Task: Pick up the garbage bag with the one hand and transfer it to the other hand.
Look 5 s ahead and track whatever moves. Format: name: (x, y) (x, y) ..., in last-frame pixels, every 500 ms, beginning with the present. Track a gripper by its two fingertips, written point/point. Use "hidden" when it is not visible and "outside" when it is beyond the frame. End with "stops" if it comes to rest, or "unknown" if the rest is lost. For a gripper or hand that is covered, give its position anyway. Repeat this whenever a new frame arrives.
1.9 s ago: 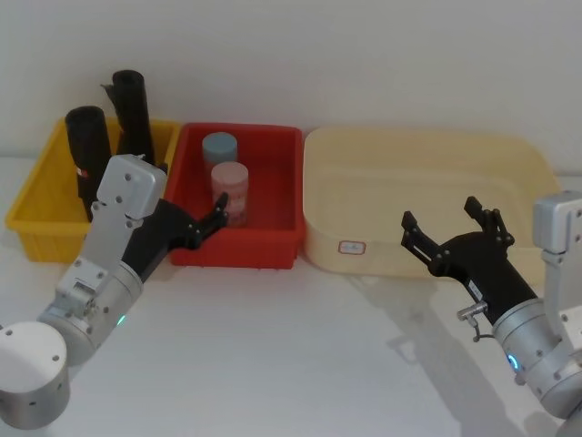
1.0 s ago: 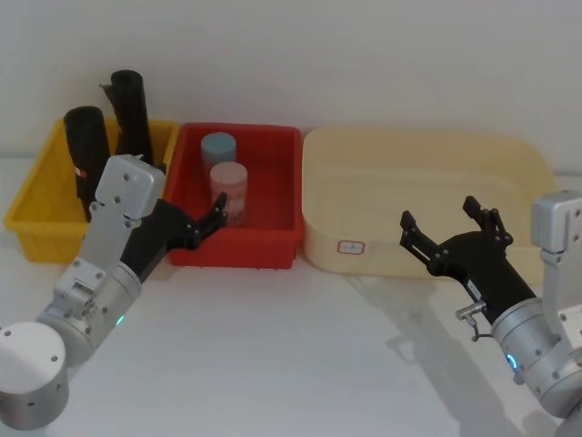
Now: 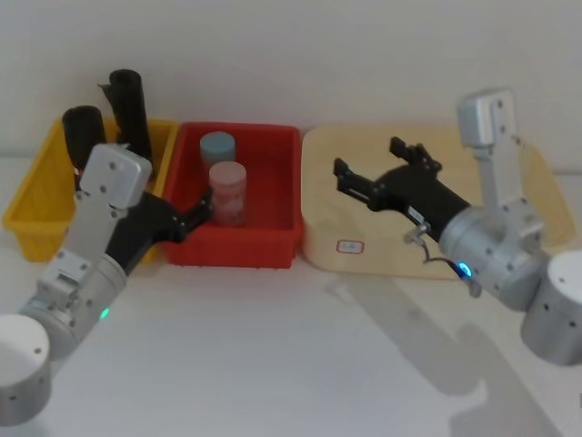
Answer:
black garbage bag roll: (91, 164) (91, 164) (91, 164) (91, 164) (91, 164) (91, 164) (91, 164) (91, 164) (93, 159) (104, 157) (109, 158)
robot's left gripper: (165, 158)/(223, 191) (87, 116)/(150, 153) (48, 103)/(112, 138) (30, 122)/(92, 150) (44, 133)/(102, 159) (63, 139)/(118, 163) (83, 142)/(136, 163) (93, 145)/(145, 163) (107, 151)/(157, 170) (115, 154)/(159, 170) (126, 158)/(151, 167)
robot's right gripper: (346, 165)/(400, 144) (302, 143)/(354, 122) (273, 137)/(325, 117) (249, 136)/(300, 117) (235, 138)/(285, 118) (231, 140)/(281, 119) (231, 141)/(280, 119) (233, 140)/(282, 118) (229, 142)/(278, 119) (223, 147)/(271, 125) (218, 155)/(266, 133)

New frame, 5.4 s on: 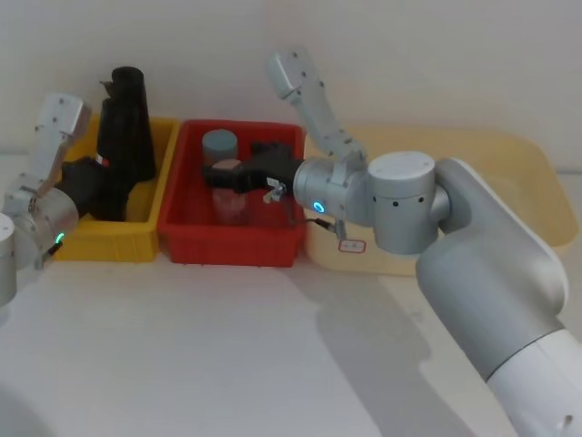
black garbage bag roll: (114, 158) (114, 158) (114, 158) (114, 158) (114, 158) (110, 159) (108, 159) (108, 159) (107, 157) (104, 152) (98, 112)
jar with pink lid: (228, 193) (228, 193) (228, 193) (228, 193) (234, 189) (238, 174) (261, 151) (322, 129) (372, 142) (386, 179) (386, 179)
robot's left gripper: (128, 159)/(149, 167) (129, 159)/(148, 167) (129, 160)/(148, 167) (129, 160)/(148, 167) (129, 160)/(148, 167) (129, 160)/(148, 167) (129, 160)/(148, 167) (129, 160)/(148, 167) (129, 160)/(148, 167) (123, 150)/(143, 158) (101, 97)/(125, 104)
robot's right gripper: (214, 175)/(260, 153) (214, 190)/(258, 167) (215, 190)/(259, 168) (217, 192)/(256, 171) (222, 189)/(251, 173) (223, 180)/(253, 164) (254, 144)/(287, 129) (318, 120)/(355, 108) (395, 130)/(441, 123) (422, 144)/(480, 140) (432, 148)/(490, 145)

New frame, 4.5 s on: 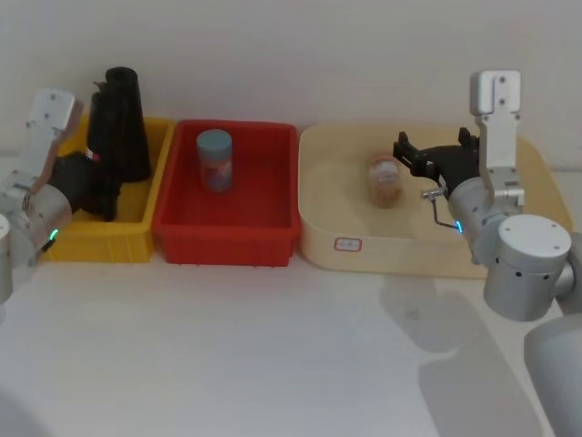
black garbage bag roll: (104, 152) (98, 112) (93, 71) (146, 78) (200, 85) (261, 92) (308, 97) (326, 100) stops
robot's left gripper: (123, 150)/(143, 158) (101, 97)/(125, 104) (111, 74)/(134, 82) (159, 77)/(180, 87) (223, 86)/(241, 99) (291, 98)/(305, 112) (343, 102)/(355, 117) (356, 105)/(368, 120) (360, 106)/(371, 122) stops
robot's right gripper: (422, 144)/(480, 140) (432, 148)/(490, 145) (435, 149)/(493, 147) (435, 150)/(493, 148) (433, 139)/(493, 136) (414, 107)/(475, 100) (392, 108)/(452, 96) (364, 119)/(421, 101) (355, 102)/(411, 83) (343, 90)/(398, 70) (329, 78)/(383, 58)

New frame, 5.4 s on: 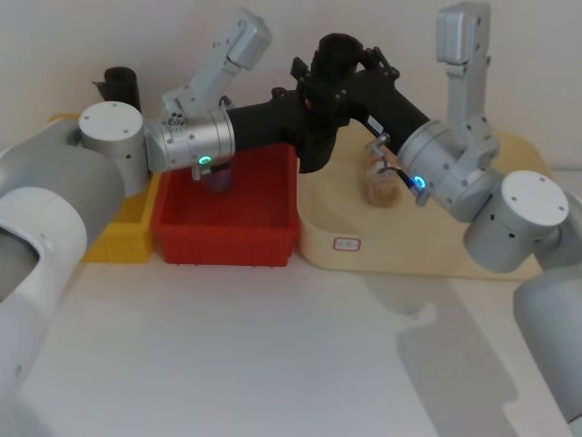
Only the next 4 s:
black garbage bag roll: (326, 101) (326, 100) (324, 100) (324, 100) (324, 100) (325, 101) (344, 91) (382, 75) (400, 125)
robot's left gripper: (361, 107)/(372, 122) (361, 106)/(372, 122) (361, 107)/(372, 122) (361, 107)/(372, 122) (361, 107)/(372, 122) (359, 102)/(377, 127) (353, 95)/(381, 135) stops
robot's right gripper: (315, 67)/(368, 47) (305, 61)/(357, 43) (307, 61)/(356, 44) (317, 57)/(346, 47) (317, 57)/(345, 48) (317, 58)/(346, 48) (333, 49)/(363, 39) (374, 32)/(406, 22) (415, 21)/(470, 8)

